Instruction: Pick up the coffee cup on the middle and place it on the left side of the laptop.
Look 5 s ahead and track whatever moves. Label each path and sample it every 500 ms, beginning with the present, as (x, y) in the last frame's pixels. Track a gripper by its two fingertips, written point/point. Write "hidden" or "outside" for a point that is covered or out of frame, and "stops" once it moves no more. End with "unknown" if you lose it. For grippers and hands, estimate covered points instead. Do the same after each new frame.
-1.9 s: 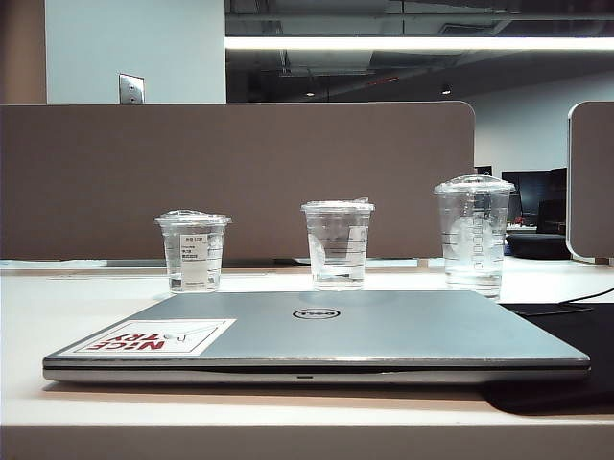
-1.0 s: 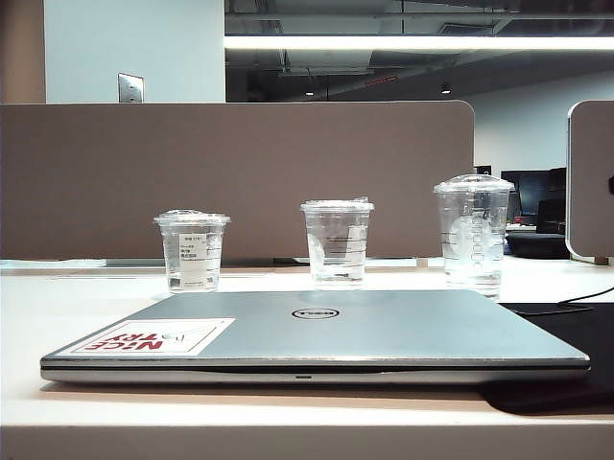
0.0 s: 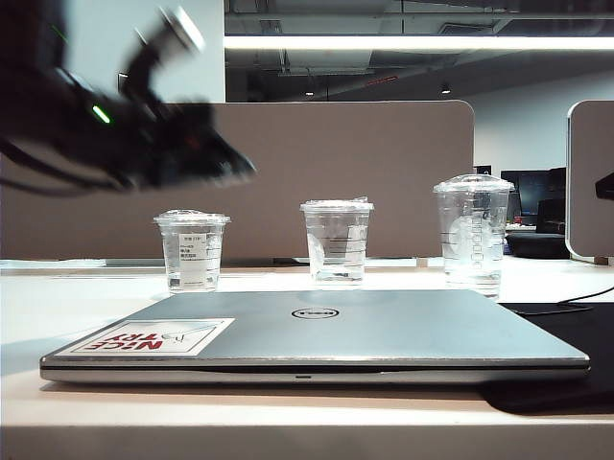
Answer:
medium clear plastic cup with flat lid: (338, 244) (338, 244) (338, 244) (338, 244) (338, 244) (338, 244) (338, 244) (339, 243) (340, 207) (312, 126) (221, 94)
robot's left gripper: (231, 171)/(250, 167) (266, 228)/(312, 222) (288, 255)/(332, 250) (302, 263)/(346, 259) (315, 263)/(358, 260) (326, 259)/(369, 254) (327, 265)/(370, 260) (333, 263)/(363, 259) (338, 251)/(367, 246) (310, 143)/(338, 133) (224, 108)/(254, 98)

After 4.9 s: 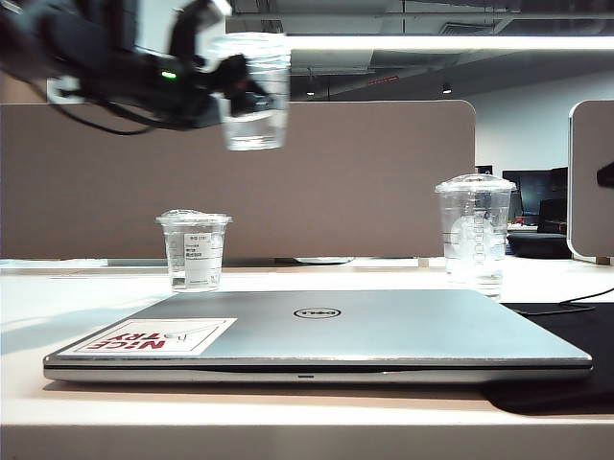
medium clear plastic cup with flat lid: (252, 90) (133, 112) (70, 218) (65, 263) (65, 264) (68, 264) stops
robot's left gripper: (249, 112)/(278, 103) (122, 152)/(162, 147) (48, 252)/(97, 250) (53, 282)/(102, 278) (44, 284)/(111, 276) (6, 266)/(77, 257) (23, 151)/(66, 136) outside outside outside outside
robot's right gripper: outside outside (612, 176)/(612, 176) (567, 216)/(567, 216) (567, 217)/(567, 217) (576, 179)/(576, 179) outside outside outside stops

